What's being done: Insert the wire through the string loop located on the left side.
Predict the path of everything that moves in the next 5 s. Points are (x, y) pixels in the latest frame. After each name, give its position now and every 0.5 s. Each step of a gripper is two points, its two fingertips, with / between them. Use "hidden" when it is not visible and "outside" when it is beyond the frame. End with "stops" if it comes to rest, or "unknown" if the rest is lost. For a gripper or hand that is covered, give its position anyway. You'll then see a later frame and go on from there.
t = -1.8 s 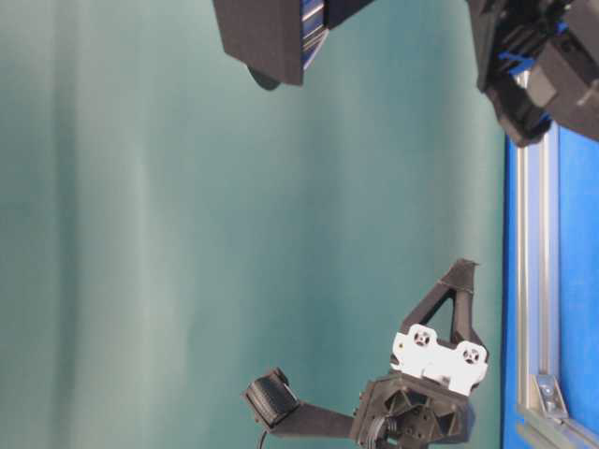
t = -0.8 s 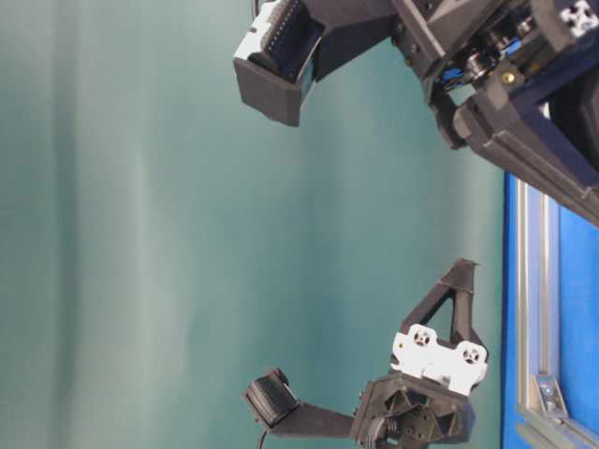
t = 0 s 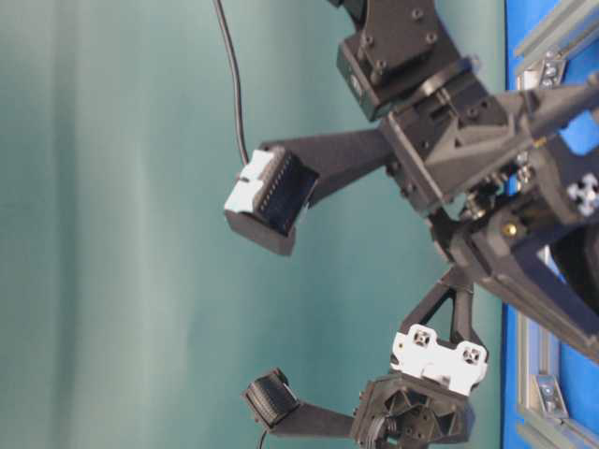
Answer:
left gripper: (469, 261)/(463, 259) (469, 261)/(463, 259) (469, 261)/(463, 259) (469, 261)/(463, 259) (469, 261)/(463, 259) (469, 261)/(463, 259) (466, 258)/(460, 256) (460, 254)/(454, 252) outside outside outside

